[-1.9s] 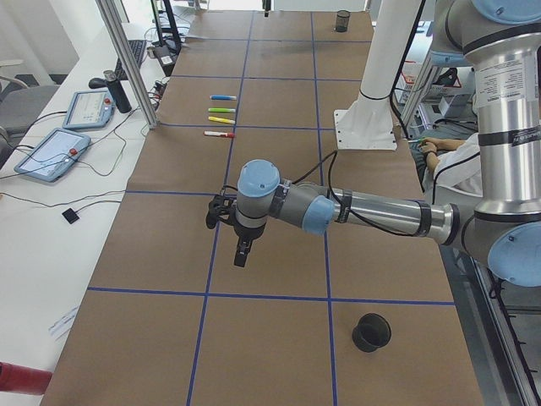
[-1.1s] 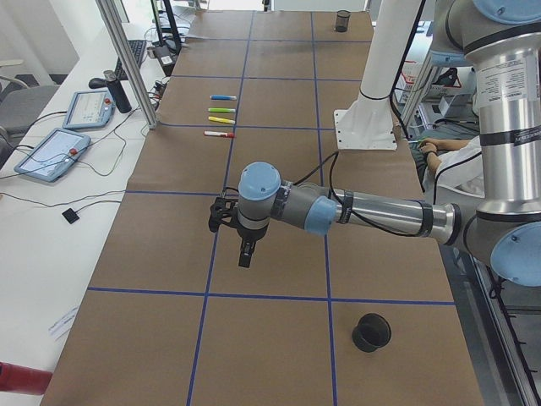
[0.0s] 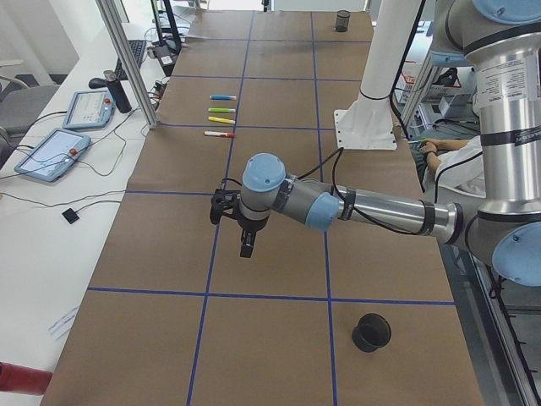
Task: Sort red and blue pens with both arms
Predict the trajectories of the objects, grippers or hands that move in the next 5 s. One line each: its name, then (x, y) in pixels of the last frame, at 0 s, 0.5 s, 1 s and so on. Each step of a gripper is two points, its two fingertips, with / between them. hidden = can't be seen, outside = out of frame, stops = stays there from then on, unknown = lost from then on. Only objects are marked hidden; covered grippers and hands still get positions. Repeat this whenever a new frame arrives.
robot's left gripper: (244, 253)/(248, 225) (244, 252)/(248, 224) (243, 236)/(247, 210) (230, 198)/(237, 175) (224, 166)/(233, 148) (217, 150)/(226, 136) (218, 144)/(226, 131) (222, 142)/(229, 131) stops
robot's right gripper: (266, 15)/(264, 9) (266, 15)/(264, 9) (267, 16)/(265, 10) (269, 18)/(268, 12) (271, 25)/(268, 20) stops

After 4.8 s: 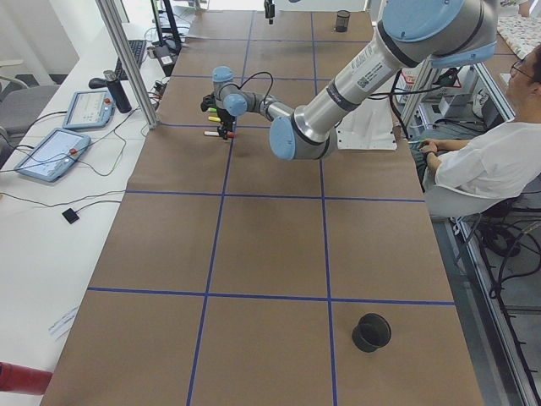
white pen with red cap: (219, 134) (218, 132) (217, 130) (210, 146) (200, 175) (197, 233) (195, 293) (217, 329) (263, 336) (310, 344) (356, 328)
robot's left gripper: (225, 140)/(230, 133) (227, 140)/(232, 133) (229, 137)/(230, 135) (225, 139)/(226, 136) (214, 176)/(214, 173) (195, 233)/(196, 229) (201, 302)/(203, 297) (233, 347)/(234, 341) (291, 349)/(290, 343) (347, 336)/(344, 330) (379, 316)/(376, 311)

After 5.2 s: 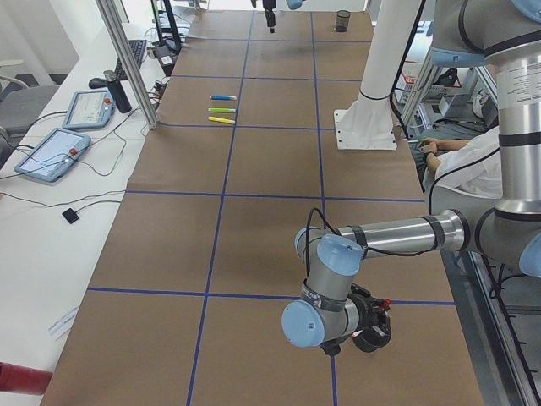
robot's left gripper: (385, 310)/(381, 304) (392, 302)/(387, 298) (395, 308)/(390, 303) (396, 310)/(390, 305) (393, 315)/(388, 311) (390, 324)/(376, 313) (367, 333)/(343, 306) (307, 342)/(298, 309) (252, 332)/(252, 297) (241, 318)/(242, 284) (241, 316)/(242, 282)
robot's right gripper: (273, 36)/(270, 30) (274, 38)/(271, 32) (274, 39)/(271, 33) (274, 39)/(271, 34) (275, 40)/(271, 34) (274, 40)/(271, 34) (268, 41)/(266, 36) (258, 48)/(257, 42) (244, 63)/(245, 55) (235, 82)/(236, 73) (233, 97)/(235, 89)

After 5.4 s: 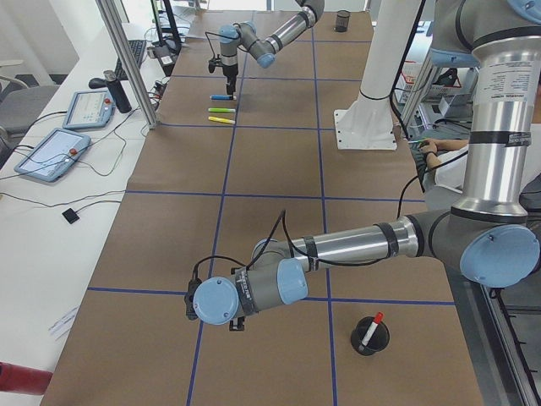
blue pen: (223, 97) (223, 97) (223, 97) (223, 94) (225, 79) (236, 57) (249, 37) (267, 22) (285, 9) (310, 3) (324, 3)
robot's left gripper: (242, 315)/(243, 281) (242, 315)/(243, 281) (243, 315)/(244, 282) (235, 307)/(238, 275) (218, 295)/(223, 264) (211, 283)/(217, 253) (212, 282)/(218, 252) (213, 281)/(219, 252) (212, 279)/(219, 250) (212, 278)/(219, 249) (212, 265)/(220, 236)
robot's right gripper: (232, 102)/(234, 94) (233, 103)/(234, 98) (234, 103)/(235, 100) (234, 102)/(234, 100) (235, 87)/(236, 85) (245, 65)/(245, 64) (257, 43)/(257, 41) (276, 24)/(276, 22) (302, 5)/(302, 4) outside outside

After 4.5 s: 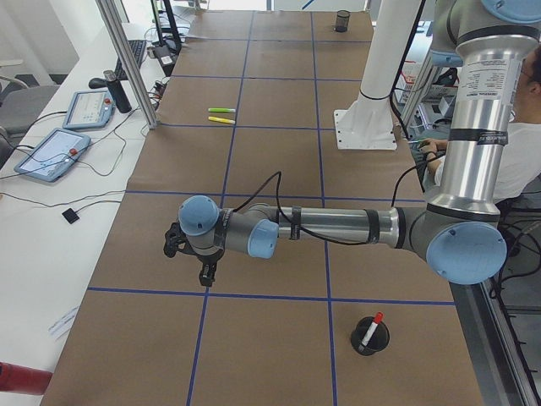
blue pen: (309, 3) (324, 3) (338, 4) (347, 7) (344, 16) (342, 21) stops
robot's left gripper: (212, 278)/(219, 250) (212, 265)/(220, 237) (210, 253)/(219, 225) (211, 244)/(221, 216) (212, 243)/(221, 215) (213, 243)/(222, 215) (223, 251)/(231, 223) (236, 256)/(243, 227) (235, 265)/(242, 236) (233, 266)/(240, 238) (231, 260)/(239, 231)
robot's right gripper: outside outside outside outside (354, 2)/(354, 1) (345, 7)/(346, 2) (318, 13)/(318, 9) (299, 16)/(295, 12) (275, 11)/(272, 6) (266, 15)/(265, 9) (266, 15)/(264, 9)

